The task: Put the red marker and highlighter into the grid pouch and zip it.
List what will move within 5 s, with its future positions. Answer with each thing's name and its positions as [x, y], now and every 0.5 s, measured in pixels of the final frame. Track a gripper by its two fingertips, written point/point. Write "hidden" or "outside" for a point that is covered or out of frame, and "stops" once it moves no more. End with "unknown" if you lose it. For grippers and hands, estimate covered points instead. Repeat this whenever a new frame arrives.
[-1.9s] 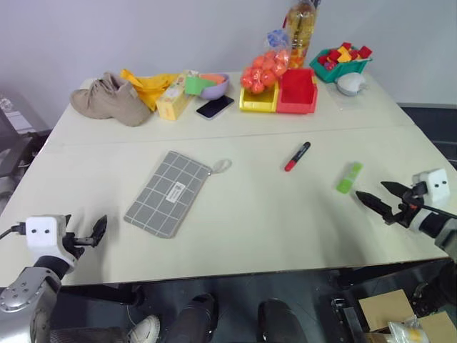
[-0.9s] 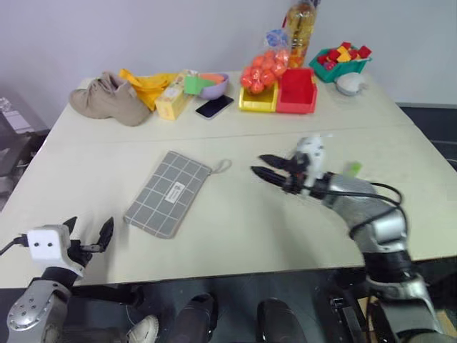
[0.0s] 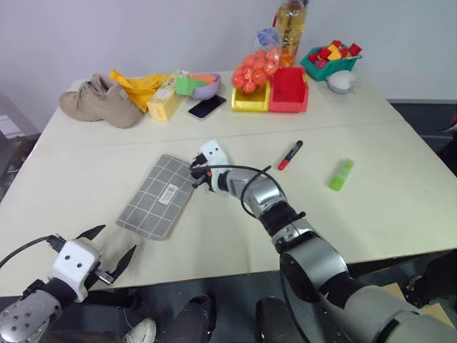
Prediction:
grey grid zipper pouch: [159, 197] [158, 194] [156, 192] [180, 173] [197, 171] [206, 169] [212, 162] [208, 159] [209, 158] [210, 157] [215, 157]
red and black marker: [291, 155] [290, 155] [289, 155] [287, 155] [289, 155] [291, 155] [291, 155] [291, 155] [289, 155] [287, 144] [275, 146]
left gripper: [106, 225]/[136, 245] [129, 215]/[145, 229] [153, 204]/[154, 212] [166, 189]/[169, 195] [179, 187]/[182, 194] [188, 186]/[191, 192] [195, 178]/[198, 184] [192, 173]/[196, 179] stops
right gripper: [191, 174]/[191, 171] [191, 175]/[192, 171] [191, 175]/[192, 171] [220, 163]/[235, 149] [228, 160]/[240, 150] [214, 175]/[219, 170] [210, 186]/[216, 180] [248, 164]/[265, 148] [271, 158]/[285, 148] [284, 149]/[291, 144] [278, 152]/[282, 145]

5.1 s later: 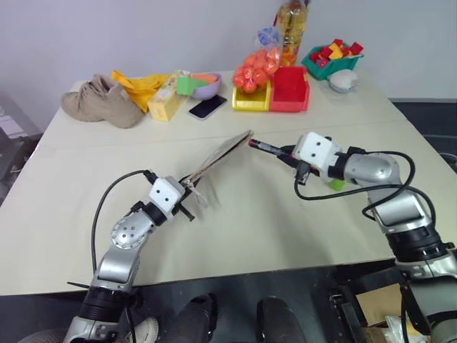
grey grid zipper pouch: [217, 157] [221, 159] [228, 169] [236, 186] [238, 160] [244, 159] [241, 158] [239, 155] [241, 160] [243, 164] [251, 179]
red and black marker: [271, 149] [265, 150] [258, 164] [250, 185] [246, 156] hidden hidden hidden hidden hidden hidden
green highlighter: [343, 175] [343, 175] [343, 175] hidden [348, 177] [348, 177] [345, 167] [283, 157] [279, 161] [280, 162] [270, 179]
left gripper: [196, 173]/[201, 178] [198, 176]/[202, 181] [201, 183]/[204, 189] [222, 194]/[222, 199] [214, 173]/[216, 179] [224, 169]/[226, 174] [221, 167]/[223, 173] [216, 166]/[219, 172] [218, 170]/[221, 176] [222, 173]/[224, 179] [235, 188]/[235, 194]
right gripper: [276, 156]/[279, 149] [272, 157]/[276, 148] [268, 168]/[270, 160] [251, 190]/[251, 176] [295, 150]/[316, 127] [338, 177]/[359, 160] [339, 175]/[350, 169] [288, 167]/[293, 155] [285, 169]/[289, 157] [286, 171]/[290, 158] [275, 184]/[272, 169]

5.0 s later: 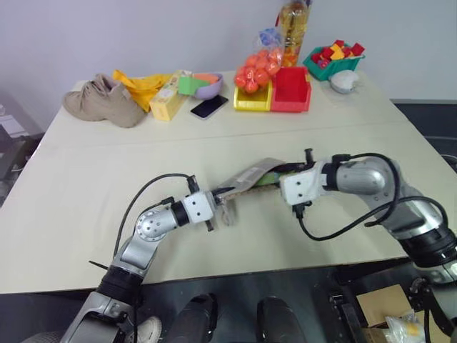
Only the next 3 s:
grey grid zipper pouch: [251, 179] [257, 163] [257, 142] [252, 149] [248, 155] [236, 167] [221, 184]
green highlighter: [270, 179] [276, 158] [266, 134] hidden hidden hidden hidden
left gripper: [235, 188]/[235, 194] [228, 169]/[231, 175] [226, 155]/[231, 161] [224, 160]/[228, 166] [222, 166]/[226, 171] [191, 179]/[203, 188] [153, 196]/[175, 209]
right gripper: [275, 184]/[272, 169] [268, 152]/[284, 113] [231, 182]/[250, 162] [257, 159]/[267, 148] [283, 136]/[284, 133] [301, 150]/[311, 141] [311, 172]/[330, 157]

